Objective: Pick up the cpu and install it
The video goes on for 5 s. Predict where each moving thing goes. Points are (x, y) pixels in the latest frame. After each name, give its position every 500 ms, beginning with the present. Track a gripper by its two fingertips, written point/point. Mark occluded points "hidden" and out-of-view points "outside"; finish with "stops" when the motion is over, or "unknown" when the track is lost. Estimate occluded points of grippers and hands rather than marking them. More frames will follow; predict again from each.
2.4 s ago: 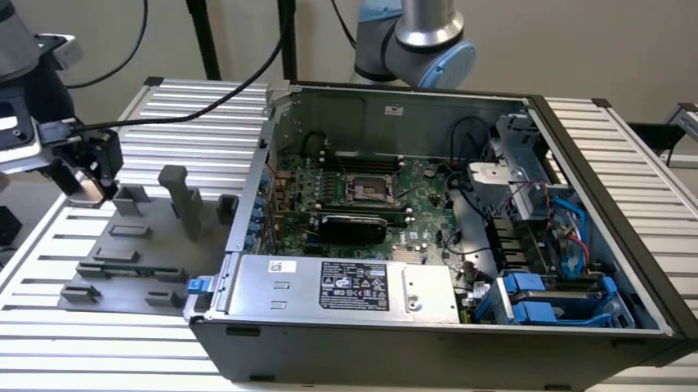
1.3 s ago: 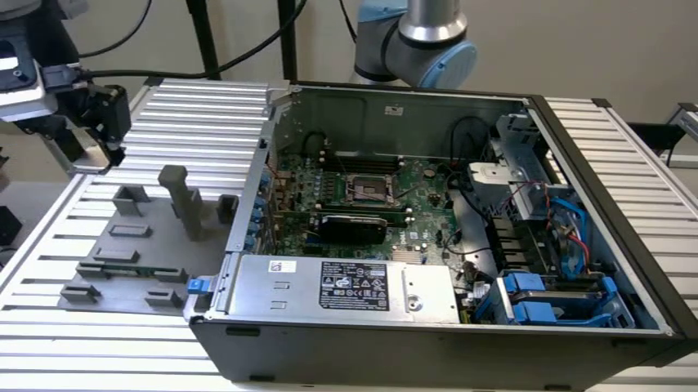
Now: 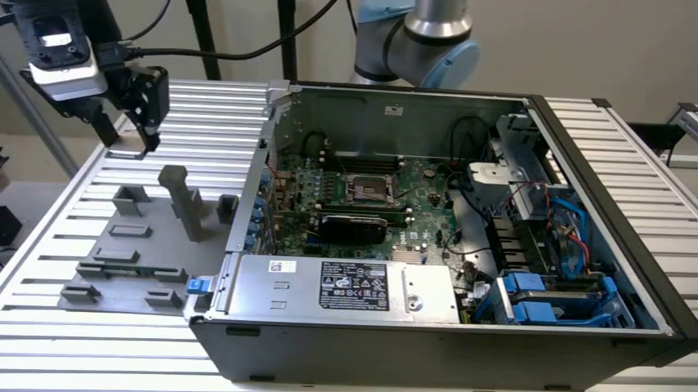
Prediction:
silver CPU chip: (129, 147) (143, 143) (158, 139) (173, 136) (191, 133) (208, 130) (227, 128) (246, 126) (265, 125) (285, 126) (304, 126)
gripper: (151, 147)/(114, 145) (166, 144)/(129, 141) (181, 141)/(144, 138) (196, 137)/(159, 134) (212, 134)/(175, 131) (229, 132)/(192, 129) (247, 130)/(210, 127) (266, 129)/(229, 126) (285, 128)/(248, 126) (303, 128)/(267, 126) (322, 128)/(285, 126)

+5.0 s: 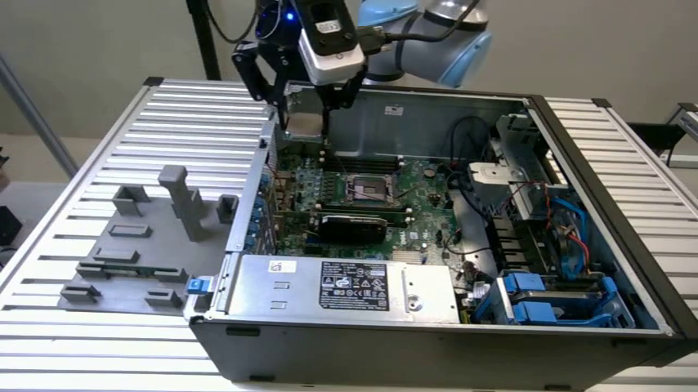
silver CPU chip: (304, 126) (323, 126) (339, 124) (353, 121) (360, 118) (364, 117) (368, 117) (373, 119) (377, 120) stops
gripper: (322, 128)/(285, 126) (340, 128)/(304, 125) (358, 127)/(322, 124) (370, 124)/(335, 121) (377, 121)/(344, 118) (380, 118)/(348, 116) (382, 119)/(351, 117) (386, 121)/(356, 119) (393, 122)/(363, 120) stops

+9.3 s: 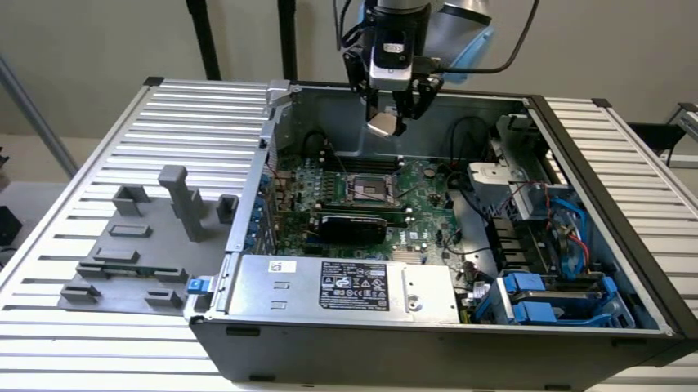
silver CPU chip: (383, 125) (383, 127) (384, 128) (384, 129) (385, 130) (385, 131) (385, 133) (385, 137) (384, 140) stops
gripper: (399, 131)/(373, 119) (399, 132)/(374, 119) (398, 134)/(376, 120) (398, 135)/(377, 120) (397, 137)/(379, 121) (397, 139)/(381, 122) (396, 142)/(382, 124) (394, 145)/(383, 127) (391, 148)/(382, 129) (388, 151)/(381, 132) (385, 154)/(380, 135)

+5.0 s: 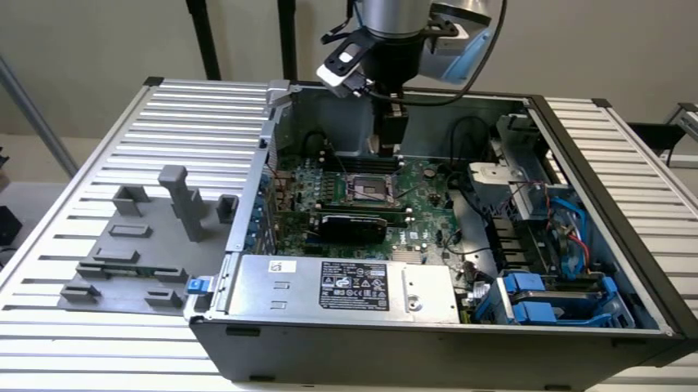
silver CPU chip: (384, 145) (382, 148) (381, 151) (379, 155) (375, 159) (373, 163) (372, 166) (372, 169) (371, 172) (371, 176) (371, 180)
gripper: (385, 154)/(380, 135) (383, 157)/(379, 138) (381, 160)/(379, 141) (379, 165)/(378, 146) (375, 169)/(374, 150) (374, 172)/(373, 154) (373, 175)/(372, 157) (373, 179)/(372, 160) (372, 182)/(371, 163) (372, 185)/(370, 167) (371, 189)/(370, 170)

